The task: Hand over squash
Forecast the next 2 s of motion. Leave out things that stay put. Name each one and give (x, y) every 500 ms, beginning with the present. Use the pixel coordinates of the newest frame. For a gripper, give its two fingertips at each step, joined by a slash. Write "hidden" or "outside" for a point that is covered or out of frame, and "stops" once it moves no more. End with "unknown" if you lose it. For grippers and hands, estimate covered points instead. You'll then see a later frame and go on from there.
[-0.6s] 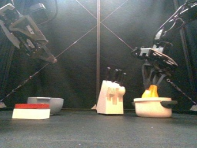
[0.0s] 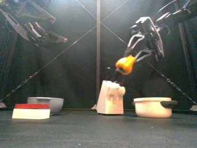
orange squash: (125, 65) (106, 43) (98, 35) stops
robot's left gripper: (64, 42)/(53, 26) (77, 39)/(72, 21) (86, 44)/(85, 26) (93, 45)/(94, 27) (96, 46)/(97, 28)
robot's right gripper: (130, 56)/(137, 67) (110, 28)/(112, 45) (104, 19)/(105, 37) stops

